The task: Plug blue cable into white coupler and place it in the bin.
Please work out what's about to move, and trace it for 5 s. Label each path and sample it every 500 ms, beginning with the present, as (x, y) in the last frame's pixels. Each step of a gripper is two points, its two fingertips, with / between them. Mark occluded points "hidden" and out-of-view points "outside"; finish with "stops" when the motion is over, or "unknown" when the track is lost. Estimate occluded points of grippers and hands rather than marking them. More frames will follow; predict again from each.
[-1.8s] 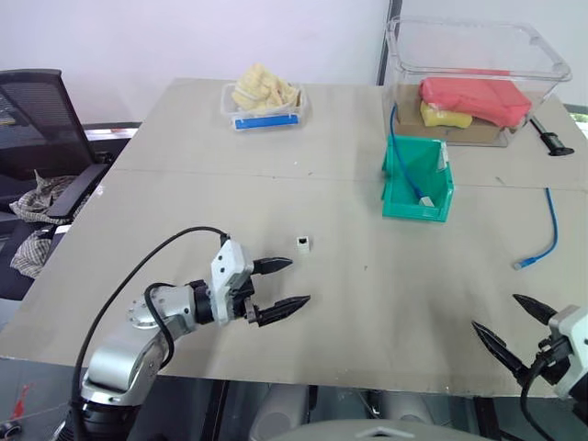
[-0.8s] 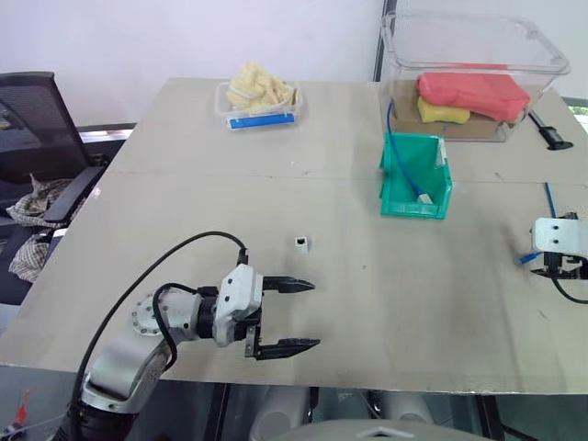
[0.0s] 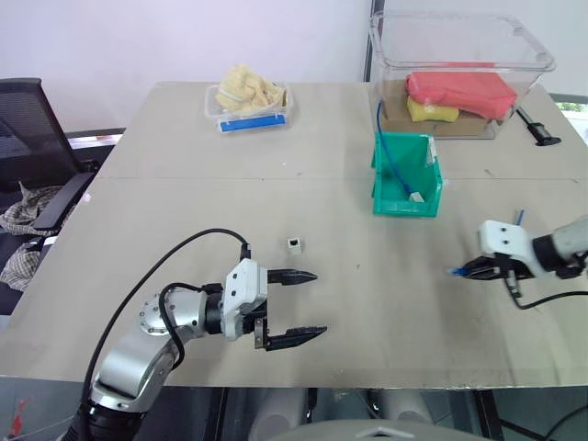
blue cable: (497, 255) (448, 261) (442, 259) (443, 261) (443, 261) (443, 261) (443, 261) (445, 230) (447, 192) (449, 154) (449, 162)
left gripper: (318, 277)/(328, 328) (327, 253)/(339, 296) (361, 241)/(368, 281) (383, 247)/(386, 282) (386, 262)/(387, 273) (384, 263)/(385, 275) (391, 263)/(393, 286) (388, 240)/(390, 261) (381, 213)/(384, 226) (375, 185)/(378, 192) (365, 181)/(373, 199)
right gripper: (457, 274)/(460, 268) (406, 286)/(416, 250) (443, 315)/(476, 276) (446, 330)/(487, 295) (445, 336)/(487, 301) (465, 330)/(503, 291) (476, 327)/(507, 283) (450, 289)/(477, 257) (415, 242)/(440, 227) (380, 196)/(402, 196) (381, 190)/(394, 190)

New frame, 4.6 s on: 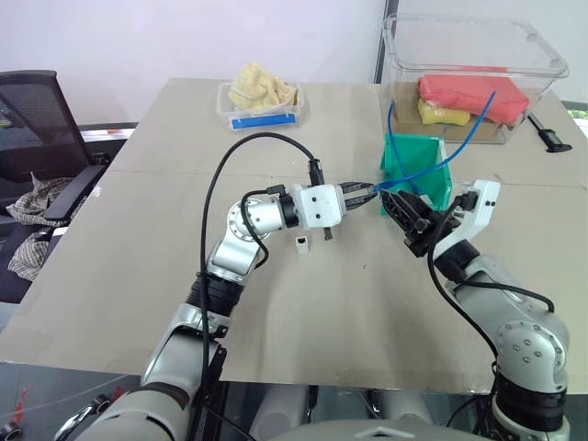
blue cable: (447, 157) (449, 163) (451, 168) (462, 180) (473, 189) (475, 184) (447, 177) (400, 174) (382, 177) (375, 181) (371, 184)
white coupler: (302, 244) (299, 244) (296, 244) (294, 244) (294, 244) (320, 247) (352, 249) (376, 250) (381, 251) stops
left gripper: (374, 185)/(378, 193) (363, 180)/(372, 200) (351, 175)/(366, 208) (322, 198)/(336, 233) (300, 232)/(307, 257) (327, 243)/(332, 259) (358, 247)/(362, 260) (381, 249)/(384, 262) (386, 250)/(389, 262) stops
right gripper: (380, 190)/(398, 191) (381, 190)/(394, 189) (382, 190)/(389, 188) (391, 195)/(396, 191) (400, 204)/(404, 200) (401, 212)/(404, 207) (393, 223)/(396, 216) (379, 235)/(380, 227) (375, 243)/(376, 235) stops

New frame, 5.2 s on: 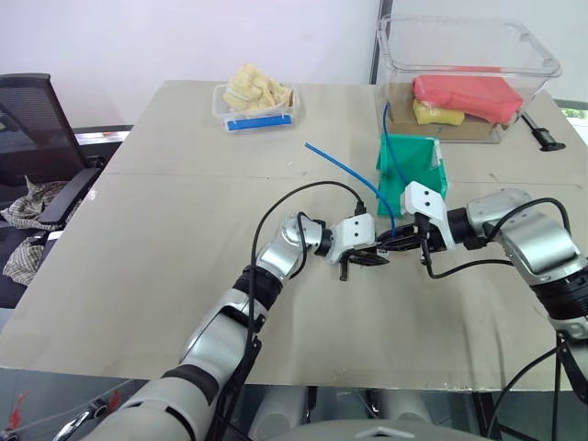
blue cable: (370, 186) (373, 182) (376, 179) (377, 178) (374, 175) (377, 172) (379, 177) (385, 183) (384, 180) (376, 182) (376, 182)

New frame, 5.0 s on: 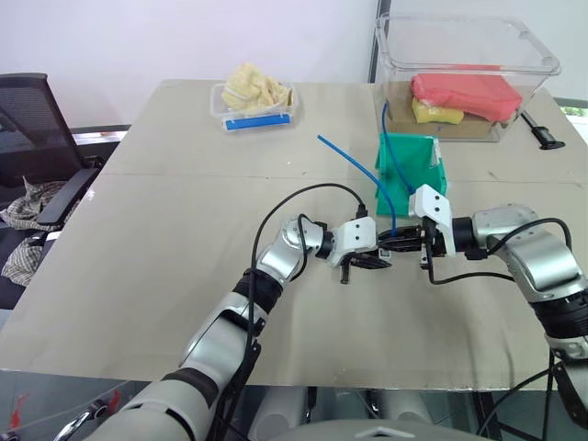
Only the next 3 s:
blue cable: (376, 182) (353, 198) (369, 190) (356, 161) (363, 107) (374, 128) (359, 142)
white coupler: (385, 255) (383, 255) (386, 256) (386, 222) (405, 163) (435, 165) (417, 172)
left gripper: (390, 253)/(392, 266) (388, 254)/(391, 266) (390, 255)/(393, 266) (391, 222)/(395, 232) (412, 167)/(416, 173) (437, 166)/(440, 172) (390, 165)/(393, 170)
right gripper: (377, 245)/(378, 237) (372, 252)/(373, 243) (377, 250)/(378, 243) (396, 253)/(413, 232) (442, 262)/(494, 239) (443, 248)/(501, 229) (439, 239)/(493, 217)

